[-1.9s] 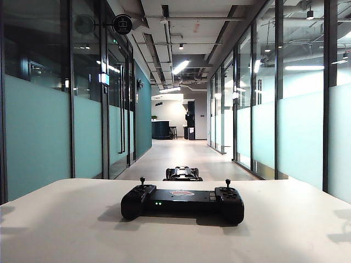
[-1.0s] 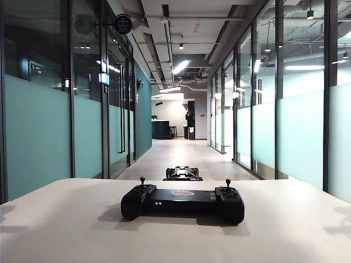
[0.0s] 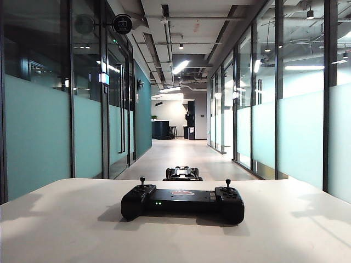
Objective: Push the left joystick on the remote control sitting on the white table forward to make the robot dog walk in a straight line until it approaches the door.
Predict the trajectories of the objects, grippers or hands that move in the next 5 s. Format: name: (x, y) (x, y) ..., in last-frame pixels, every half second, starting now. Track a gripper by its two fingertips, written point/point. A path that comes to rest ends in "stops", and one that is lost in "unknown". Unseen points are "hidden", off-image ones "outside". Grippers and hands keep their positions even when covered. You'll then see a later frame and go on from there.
black remote control: (183, 203) (183, 203) (183, 203) (183, 203) (183, 203) (183, 203) (183, 203) (172, 211) (167, 215) (167, 214) (171, 214)
robot's left gripper: outside (34, 93)/(34, 93) (68, 125)/(68, 125) (93, 137)/(93, 137) (107, 148)/(107, 148) (113, 152)/(113, 152) (114, 151)/(114, 151) stops
robot's right gripper: outside (320, 65)/(320, 65) (294, 107)/(295, 107) (271, 137)/(271, 137) (245, 169)/(245, 169) (216, 196)/(254, 199) (203, 203)/(241, 206) (211, 209)/(238, 211) (211, 209)/(235, 209) (207, 208)/(237, 202) (212, 201)/(239, 197)

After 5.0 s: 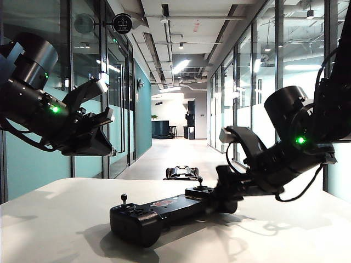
black remote control: (171, 214) (172, 215) (170, 216) (168, 216) (168, 217) (187, 208) (199, 201) (202, 198) (210, 197) stops
robot's left gripper: (115, 154)/(115, 154) (115, 154)/(115, 154) (116, 154)/(116, 154) (116, 154)/(116, 154) (116, 154)/(116, 154) (117, 153)/(117, 153) (130, 151)/(130, 151) (141, 163)/(141, 163) (143, 167)/(143, 167) (158, 164)/(158, 164) (174, 179)/(174, 179)
robot's right gripper: (211, 200)/(237, 196) (203, 198)/(227, 194) (206, 203)/(225, 198) (208, 204)/(223, 199) (211, 204)/(223, 199) (225, 199)/(240, 196) (232, 196)/(250, 194) (238, 194)/(255, 193) (243, 192)/(261, 191) stops

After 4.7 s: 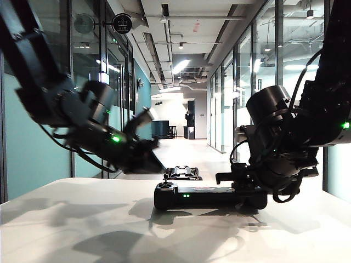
four-legged robot dog: (183, 184) (182, 183) (182, 180) (181, 173) (181, 165) (180, 158) (180, 152) (180, 149) stops
robot's left gripper: (166, 171)/(166, 171) (173, 180)/(173, 180) (171, 180)/(171, 180) (171, 180)/(171, 180) (171, 179)/(171, 179) (172, 179)/(172, 179) (172, 179)/(172, 179) (168, 173)/(168, 173) (157, 138)/(157, 138) (142, 107)/(142, 107) (119, 106)/(119, 106)
robot's right gripper: (244, 192)/(262, 191) (244, 193)/(262, 192) (244, 193)/(262, 192) (244, 193)/(262, 192) (244, 193)/(262, 192) (244, 193)/(262, 192) (244, 193)/(262, 192) (244, 193)/(262, 192) (239, 194)/(267, 192) (252, 163)/(270, 162) (283, 122)/(284, 122)

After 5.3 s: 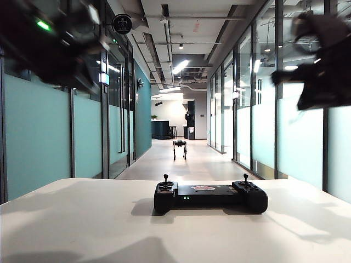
robot's left gripper: (98, 92)/(98, 92) (50, 94)/(50, 94) (18, 87)/(18, 87) outside outside (4, 87)/(4, 87) outside outside outside outside outside
robot's right gripper: (297, 108)/(298, 108) (310, 75)/(311, 75) (333, 79)/(334, 79) outside outside outside outside outside outside outside outside

